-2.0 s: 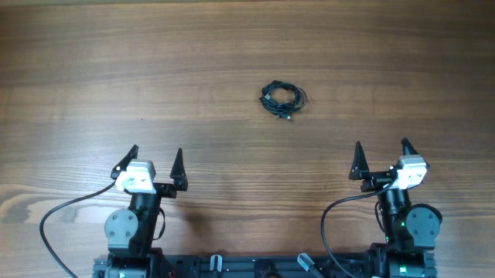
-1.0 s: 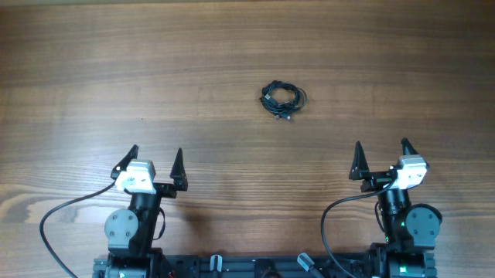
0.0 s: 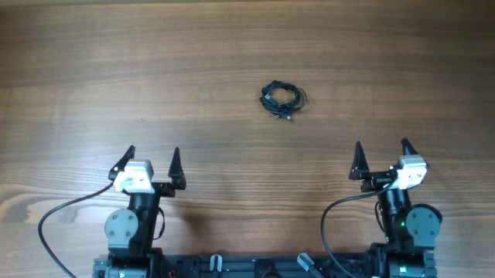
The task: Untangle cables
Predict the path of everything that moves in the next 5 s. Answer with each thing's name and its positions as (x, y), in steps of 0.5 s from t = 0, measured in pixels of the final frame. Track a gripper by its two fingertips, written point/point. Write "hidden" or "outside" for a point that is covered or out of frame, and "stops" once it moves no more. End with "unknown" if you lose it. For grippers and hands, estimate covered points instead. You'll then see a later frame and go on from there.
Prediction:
tangled black cable bundle: (283, 100) (283, 100) (283, 100) (283, 100) (283, 100) (283, 100) (279, 103) (258, 121) (246, 139) (251, 137) (248, 129)
robot's left gripper: (133, 146)/(175, 148) (146, 145)/(183, 146) (151, 121)/(187, 117) (164, 134)/(196, 124) (175, 134)/(206, 124) (254, 99)/(282, 94) (266, 108)/(275, 102) (241, 126)/(241, 126) (237, 138)/(238, 136) (205, 105)/(232, 102) (234, 130)/(235, 130)

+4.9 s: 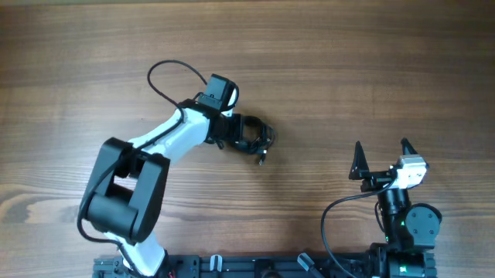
tangled black cable bundle: (251, 137) (243, 101) (254, 99) (253, 95) (255, 94) (259, 122) (267, 138) (281, 121) (278, 98) (262, 82) (281, 94)
robot's left gripper: (230, 131)/(239, 132) (215, 102)/(216, 102) (233, 93)/(233, 93) (223, 94)/(223, 94) (248, 109)/(248, 109) (225, 106)/(225, 106) (256, 139)/(256, 139) (249, 127)/(269, 137) (262, 105)/(263, 105) (245, 73)/(246, 73) (265, 84)/(266, 84)
robot's right gripper: (358, 142)/(401, 139) (368, 142)/(415, 140) (334, 153)/(349, 150) (261, 131)/(270, 126) (261, 110)/(264, 113) (275, 119)/(290, 115) (280, 138)/(287, 122) (294, 113)/(294, 113) (294, 117)/(294, 117) (294, 121)/(298, 121) (297, 108)/(297, 108)

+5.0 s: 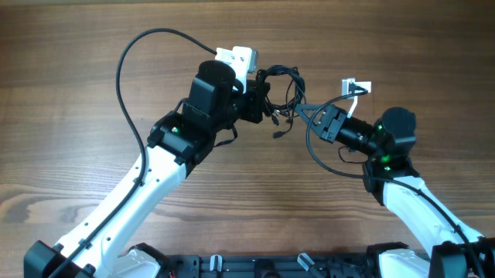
tangled black cable bundle: (281, 94) (278, 88) (267, 90) (284, 103) (296, 110) (295, 108) (292, 105) (279, 99) (279, 102) (290, 108) (290, 113)
robot's left gripper: (265, 84)/(266, 84) (261, 76)/(262, 76) (255, 78)/(256, 78) (264, 86)/(265, 86) (276, 103)/(277, 103) (275, 105)/(276, 105) (284, 99)/(285, 99) (262, 84)/(262, 84) (263, 90)/(263, 90) (277, 96)/(278, 96) (278, 108)/(279, 108)
robot's right gripper: (297, 108)/(297, 108) (287, 125)/(302, 112) (279, 119)/(279, 119) (286, 117)/(286, 117) (316, 78)/(316, 78) (291, 90)/(291, 89) (278, 106)/(281, 105) (280, 114)/(293, 111) (303, 114)/(305, 113) stops

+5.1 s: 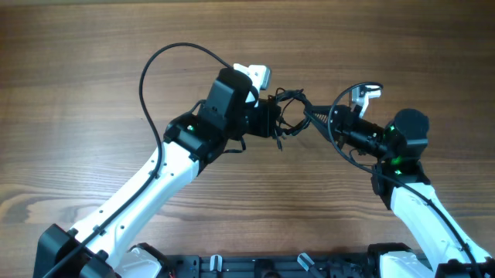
tangled black cable bundle: (290, 114) (298, 113) (295, 112) (292, 112) (290, 115) (288, 129) (288, 140) (293, 137) (298, 134) (300, 129) (309, 132)
robot's left gripper: (277, 110)/(278, 110) (292, 109)/(292, 109) (258, 87)/(259, 87) (273, 103)/(274, 103) (276, 113)/(276, 113) (255, 100)/(255, 100) (277, 132)/(277, 132) (280, 144)/(280, 144) (270, 130)/(286, 137) (248, 123)/(276, 117) (269, 131)/(290, 120)
robot's right gripper: (306, 109)/(306, 109) (297, 110)/(297, 110) (319, 106)/(332, 110) (300, 117)/(301, 125) (300, 113)/(302, 119) (321, 115)/(327, 117) (310, 140)/(321, 122) (290, 142)/(296, 133) (304, 124)/(305, 125) (311, 120)/(311, 121) (320, 125)/(320, 126)

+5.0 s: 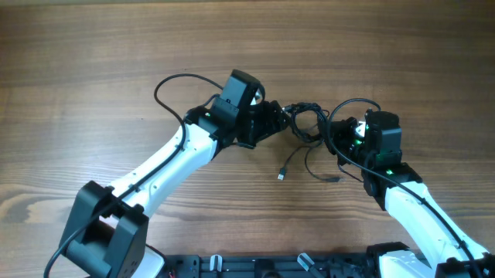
tangled black cable bundle: (309, 132) (302, 130) (258, 111) (259, 124) (261, 112) (269, 111) (256, 101) (265, 66) (274, 69) (276, 75) (291, 89)
robot's left gripper: (269, 131)/(290, 120) (287, 121)/(287, 120) (248, 101)/(248, 101) (250, 124)/(250, 124) (239, 97)/(239, 97) (246, 100)/(246, 100) (236, 89)/(236, 89) (244, 60)/(244, 60) (259, 65)/(259, 65) (241, 55)/(241, 55) (265, 83)/(266, 83)
robot's right gripper: (320, 125)/(320, 126) (312, 121)/(314, 128) (265, 140)/(286, 124) (286, 116)/(286, 116) (278, 125)/(278, 125) (288, 109)/(289, 110) (285, 128)/(310, 125) (273, 117)/(304, 103) (271, 98)/(305, 81) (268, 113)/(268, 113) (308, 82)/(308, 82)

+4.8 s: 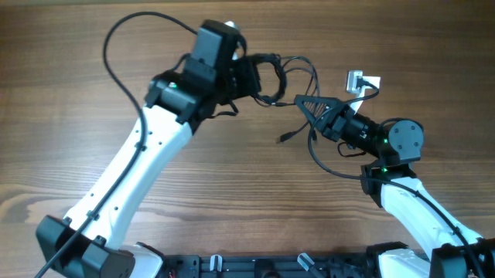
tangled black cable bundle: (282, 86) (305, 95) (300, 93) (296, 92) (285, 83) (283, 76) (278, 70) (249, 58) (248, 59) (256, 68) (264, 77)
robot's left gripper: (254, 74)/(254, 74) (281, 95)/(281, 95) (296, 110)/(296, 110) (268, 89)/(268, 88) (293, 87)/(293, 87) (259, 64)/(259, 64) (268, 71)/(268, 71) (229, 39)/(229, 39) (240, 50)/(240, 50) (264, 60)/(264, 60) (268, 64)/(268, 64)
robot's right gripper: (296, 98)/(296, 98) (334, 63)/(334, 63) (324, 63)/(324, 63) (297, 82)/(297, 82) (283, 101)/(297, 97) (275, 128)/(297, 109) (282, 108)/(283, 107) (275, 130)/(305, 128) (299, 96)/(309, 102) (291, 100)/(302, 102) (298, 98)/(298, 97)

